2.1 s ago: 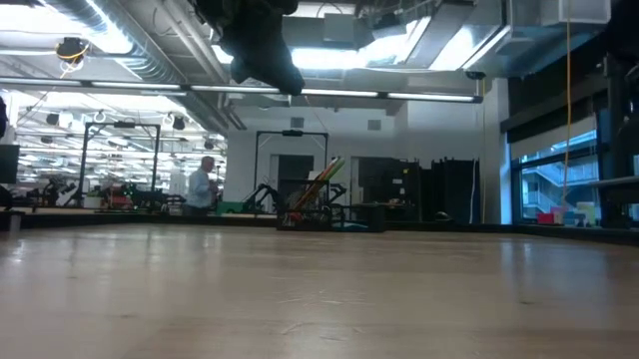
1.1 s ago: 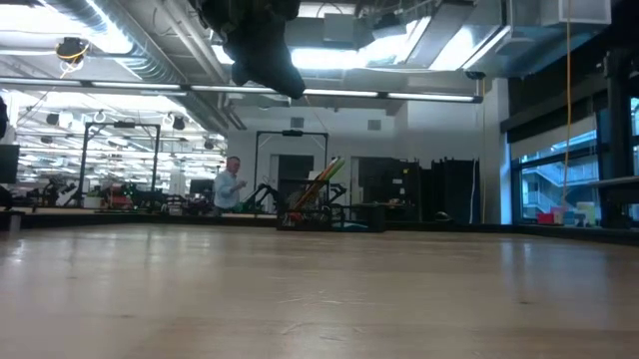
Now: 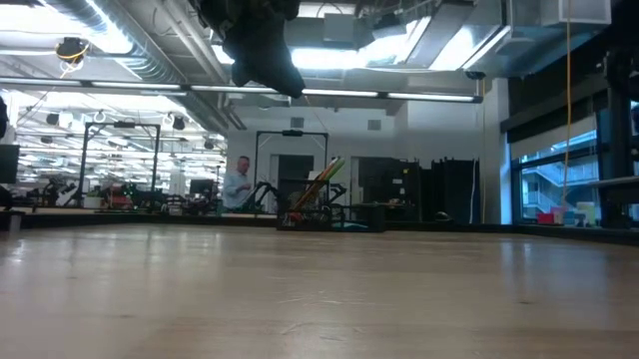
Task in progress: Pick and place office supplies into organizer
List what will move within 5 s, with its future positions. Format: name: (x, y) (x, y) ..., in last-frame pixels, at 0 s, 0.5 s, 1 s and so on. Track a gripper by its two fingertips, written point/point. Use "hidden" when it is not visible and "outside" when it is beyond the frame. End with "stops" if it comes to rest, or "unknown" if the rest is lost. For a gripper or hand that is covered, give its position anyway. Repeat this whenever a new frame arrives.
black pen: hidden hidden (588, 254) (496, 248) (475, 247) (467, 245) (463, 244) (459, 243) stops
robot's left gripper: (299, 95)/(301, 90) (300, 97)/(301, 90) (307, 145)/(308, 141) (342, 117)/(342, 114) (370, 185)/(370, 186) (383, 195)/(380, 201) (372, 240)/(368, 248) (382, 235)/(381, 242) (396, 222)/(396, 228) (394, 225)/(394, 229) (392, 229)/(391, 233)
robot's right gripper: outside outside (585, 269)/(586, 270) (484, 262)/(486, 262) (455, 253)/(457, 255) (446, 247)/(448, 249) (442, 242)/(443, 245) stops

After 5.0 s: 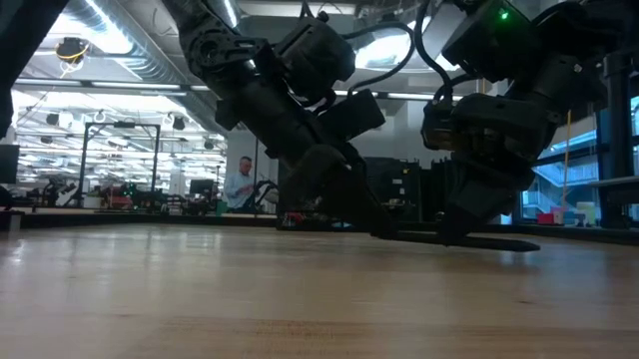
black pen: (456, 240) (454, 239) (452, 238) (451, 237) (450, 237) (449, 236) (448, 235) (447, 235) (442, 238) (409, 225) (350, 179)
robot's left gripper: (392, 229)/(391, 233) (392, 229)/(391, 233) (392, 229)/(391, 233) (393, 225)/(393, 231) (381, 237)/(380, 244) (388, 233)/(388, 238) (393, 230)/(394, 232) (393, 233)/(393, 234) (393, 232)/(393, 234) (378, 235)/(379, 235) (298, 155)/(297, 153)
robot's right gripper: (440, 240)/(441, 242) (438, 238)/(439, 240) (437, 237)/(437, 239) (436, 237)/(437, 239) (436, 237)/(437, 239) (433, 234)/(434, 237) (434, 235)/(435, 237) (433, 234)/(434, 237) (428, 225)/(431, 236) (470, 206)/(473, 220) (484, 203)/(489, 217)

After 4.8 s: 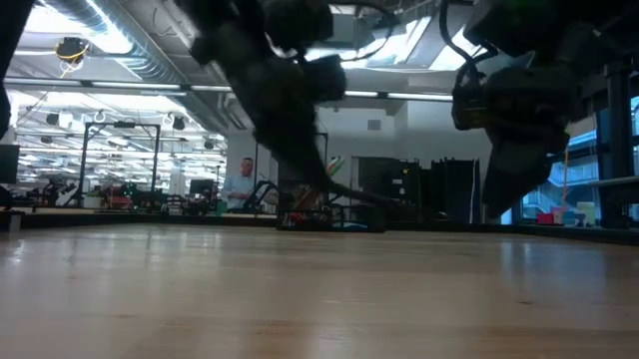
black pen: (366, 197) (324, 151) (290, 118) (288, 136) (286, 149) (293, 144) (297, 154) (298, 170) (300, 179) (300, 191) (301, 198)
robot's left gripper: (333, 193)/(333, 191) (276, 116)/(276, 115) (260, 104)/(260, 104) (251, 134)/(250, 136) (271, 126)/(268, 128) (294, 115)/(290, 116) (294, 122)/(289, 123) (301, 143)/(296, 143) (303, 150)/(298, 150) (306, 152)/(299, 151) (311, 156)/(303, 156)
robot's right gripper: (484, 203)/(487, 216) (477, 198)/(482, 213) (466, 194)/(473, 209) (454, 190)/(462, 204) (449, 186)/(457, 201) (448, 185)/(457, 201) (447, 184)/(456, 200) (444, 191)/(453, 206) (435, 186)/(445, 203) stops

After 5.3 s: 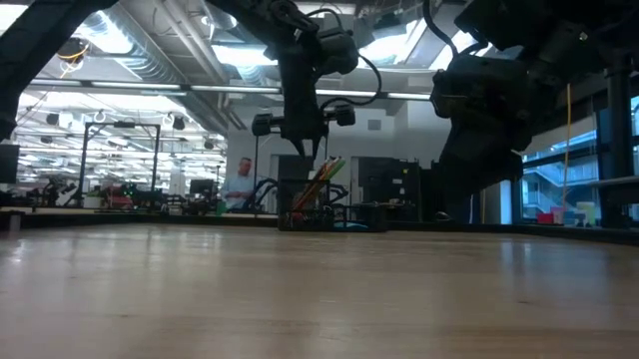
robot's left gripper: (312, 157)/(305, 158) (318, 154)/(311, 156) (315, 135)/(309, 138) (307, 75)/(306, 71) (278, 26)/(276, 18) (201, 13)/(199, 4) (169, 39)/(168, 31) (176, 86)/(178, 81) (178, 114)/(180, 110) stops
robot's right gripper: (434, 185)/(444, 202) (434, 185)/(444, 202) (434, 185)/(444, 202) (433, 184)/(442, 201) (409, 117)/(411, 143) (461, 57)/(451, 90) outside/(472, 31) (512, 9)/(489, 39) (518, 17)/(495, 47) (512, 74)/(492, 99) (510, 66)/(492, 92)

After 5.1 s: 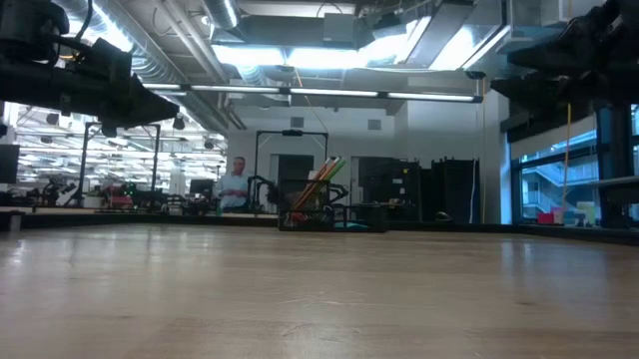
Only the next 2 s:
robot's right gripper: (508, 61)/(491, 86) (494, 86)/(487, 105) (499, 81)/(489, 101) stops

